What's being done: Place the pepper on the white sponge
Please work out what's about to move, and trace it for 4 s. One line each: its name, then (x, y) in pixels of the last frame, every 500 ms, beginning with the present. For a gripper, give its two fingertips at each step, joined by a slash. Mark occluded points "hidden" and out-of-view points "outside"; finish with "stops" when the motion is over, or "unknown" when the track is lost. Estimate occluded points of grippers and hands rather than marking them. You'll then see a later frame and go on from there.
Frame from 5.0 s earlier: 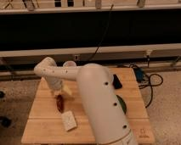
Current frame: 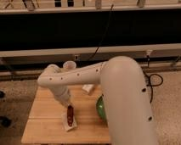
dark red pepper: (70, 115) (70, 115) (71, 116) (71, 116) (71, 116) (72, 116) (72, 116) (70, 119) (68, 120)
robot's right gripper: (71, 109)/(70, 110) (72, 108)/(71, 108) (72, 109)/(71, 109) (72, 109)/(70, 109) (74, 110)/(72, 110) (74, 109)/(72, 109) (73, 110)/(71, 110) (74, 112)/(66, 114) (77, 112)/(59, 116)

